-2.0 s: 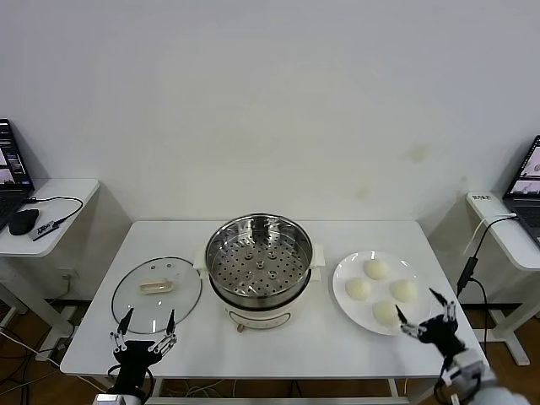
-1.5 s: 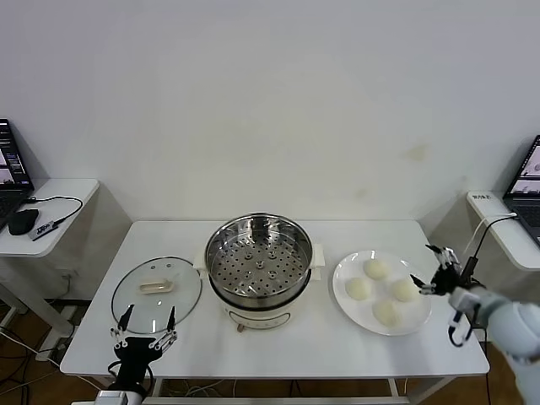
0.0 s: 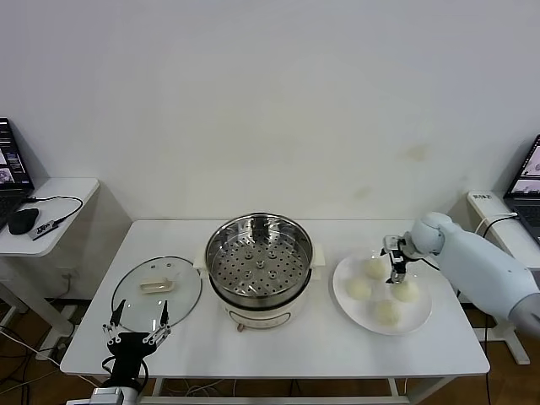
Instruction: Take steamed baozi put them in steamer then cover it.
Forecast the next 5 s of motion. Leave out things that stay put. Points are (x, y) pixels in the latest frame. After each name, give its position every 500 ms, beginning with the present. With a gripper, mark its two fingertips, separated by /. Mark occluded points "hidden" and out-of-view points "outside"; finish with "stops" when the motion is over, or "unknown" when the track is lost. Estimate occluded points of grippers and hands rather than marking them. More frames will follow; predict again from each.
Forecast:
white baozi: (376, 269) (376, 269) (376, 265) (376, 261) (366, 229) (323, 209) (277, 219) (259, 234) (256, 238) stops
robot's left gripper: (126, 299)/(167, 300) (126, 299)/(167, 300) (127, 299)/(168, 301) (129, 299)/(170, 300) (132, 295)/(173, 297) (123, 293)/(165, 294) (111, 293)/(154, 292) (108, 294)/(151, 292) (108, 293)/(152, 291) (112, 292)/(155, 291) (120, 292)/(163, 293)
robot's right gripper: (383, 257)/(387, 283) (382, 259)/(384, 278) (380, 264)/(381, 277) (381, 254)/(383, 268) (373, 221)/(375, 236) (323, 193)/(328, 209) (269, 214)/(279, 227) (256, 227)/(268, 237) (250, 228)/(269, 241) (252, 217)/(276, 236) (295, 205)/(313, 233)

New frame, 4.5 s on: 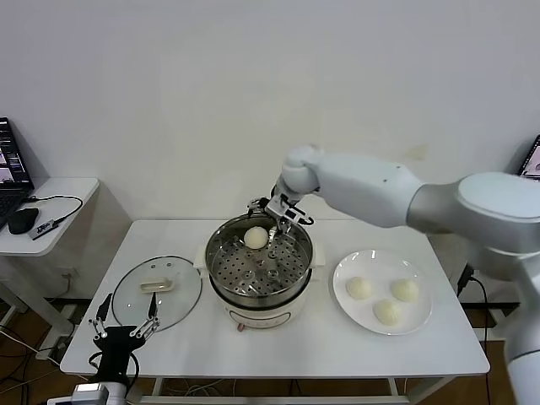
white baozi: (359, 289) (359, 289) (359, 289) (359, 289) (359, 289) (359, 289) (358, 278) (358, 260) (358, 242) (315, 223) (260, 238)
robot's left gripper: (112, 292)/(155, 291) (120, 292)/(163, 293) (128, 295)/(170, 297) (127, 298)/(169, 301) (125, 299)/(167, 301) (125, 300)/(167, 303) (126, 301)/(168, 303) (126, 300)/(168, 303) (128, 295)/(170, 299) (123, 289)/(166, 293) (113, 287)/(157, 290)
robot's right gripper: (252, 217)/(276, 236) (295, 205)/(313, 233) (362, 228)/(371, 260) (378, 256)/(384, 286) (364, 269)/(369, 297) (358, 273)/(361, 299) (357, 278)/(360, 298) (361, 274)/(363, 290) (362, 239)/(364, 256) (316, 210)/(317, 229) (257, 231)/(258, 250)

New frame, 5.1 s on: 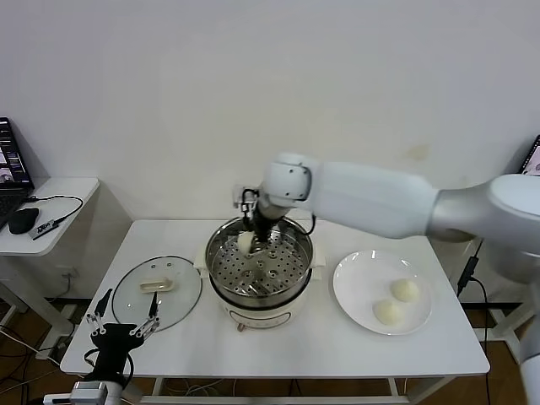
white baozi: (249, 243) (233, 252) stops
white baozi: (386, 312) (386, 312) (386, 312) (386, 312) (386, 312) (386, 312) (388, 310) (391, 307) (394, 304) (379, 275) (354, 229)
robot's left gripper: (112, 288)/(157, 290) (112, 288)/(156, 291) (113, 289)/(157, 292) (119, 290)/(163, 293) (130, 296)/(173, 300) (132, 300)/(175, 304) (131, 301)/(174, 305) (130, 301)/(173, 304) (130, 301)/(173, 304) (130, 297)/(173, 301) (125, 295)/(168, 298)
robot's right gripper: (250, 235)/(250, 254) (235, 244)/(235, 263) (237, 238)/(236, 267) (277, 226)/(282, 256) (353, 245)/(364, 276) (388, 276)/(399, 307) (393, 296)/(403, 327) (387, 302)/(393, 327) (392, 302)/(397, 321) (388, 269)/(392, 289) (351, 221)/(355, 241)

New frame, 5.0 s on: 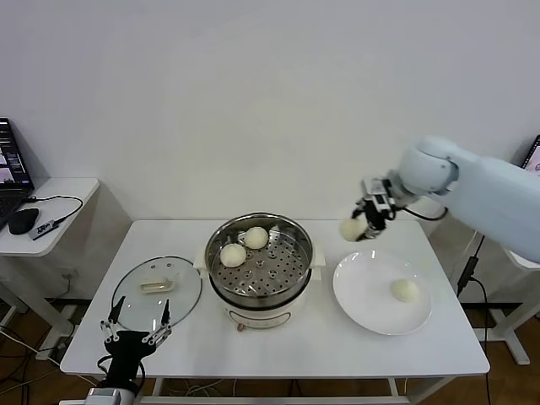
white baozi: (354, 229) (302, 246) (251, 263) (247, 276) stops
robot's left gripper: (125, 295)/(168, 298) (115, 296)/(159, 298) (112, 297)/(156, 298) (113, 298)/(157, 298) (114, 298)/(158, 299) (117, 294)/(160, 296) (126, 292)/(169, 296) (129, 297)/(171, 301) (127, 300)/(170, 303) stops
robot's right gripper: (351, 221)/(355, 241) (283, 231)/(292, 250) (246, 257)/(261, 273) (239, 272)/(257, 284) (236, 267)/(265, 283) (258, 238)/(284, 261) (337, 227)/(350, 258) (392, 252)/(398, 283) (411, 271)/(415, 300) (407, 277)/(409, 301) (406, 282)/(407, 298)

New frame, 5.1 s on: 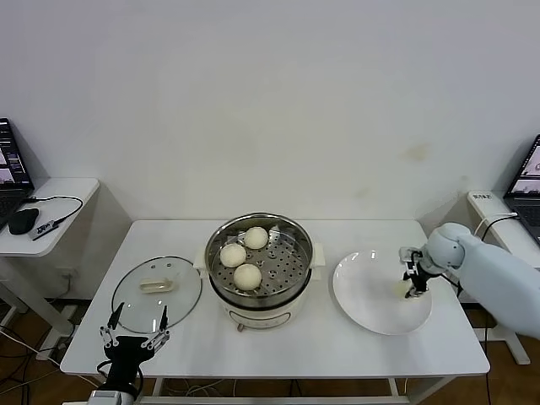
white baozi: (405, 288) (393, 262) (349, 228) (292, 235) (274, 251) (275, 256) stops
robot's left gripper: (125, 301)/(167, 304) (127, 297)/(169, 300) (125, 295)/(167, 298) (118, 296)/(161, 299) (115, 296)/(158, 298) (115, 296)/(159, 299) (116, 295)/(159, 297) (118, 295)/(161, 297) (116, 297)/(158, 299) (106, 289)/(146, 298) (137, 285)/(153, 304)
robot's right gripper: (406, 282)/(407, 297) (400, 255)/(401, 272) (349, 217)/(350, 235) (290, 224)/(291, 243) (274, 243)/(274, 261) (278, 246)/(278, 265) (282, 230)/(281, 260) (294, 213)/(287, 244) (315, 191)/(291, 218) (388, 223)/(355, 235) (425, 277)/(390, 282)

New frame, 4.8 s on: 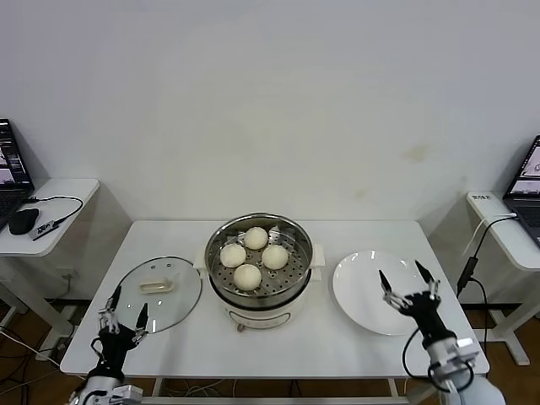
glass lid with cream handle: (157, 294) (157, 294) (157, 294) (157, 294) (156, 294) (148, 285) (134, 269) (137, 256) (194, 249) (235, 246) (253, 250)
robot's left gripper: (122, 285)/(149, 302) (147, 277)/(156, 297) (154, 266)/(159, 286) (150, 253)/(156, 273) (154, 257)/(158, 270) (153, 263)/(153, 265) (120, 245)/(121, 247) (133, 218)/(134, 220) (198, 212)/(199, 215) (235, 207)/(235, 209) (256, 214)/(257, 216)
robot's right gripper: (416, 260)/(382, 268) (435, 297)/(399, 301) (438, 312)/(402, 314) (434, 319)/(398, 323) (431, 321)/(396, 325) (427, 320)/(392, 324) (421, 316)/(387, 322) (418, 315)/(384, 320) (409, 316)/(376, 322) (400, 322)/(367, 329) (397, 323)/(364, 330)

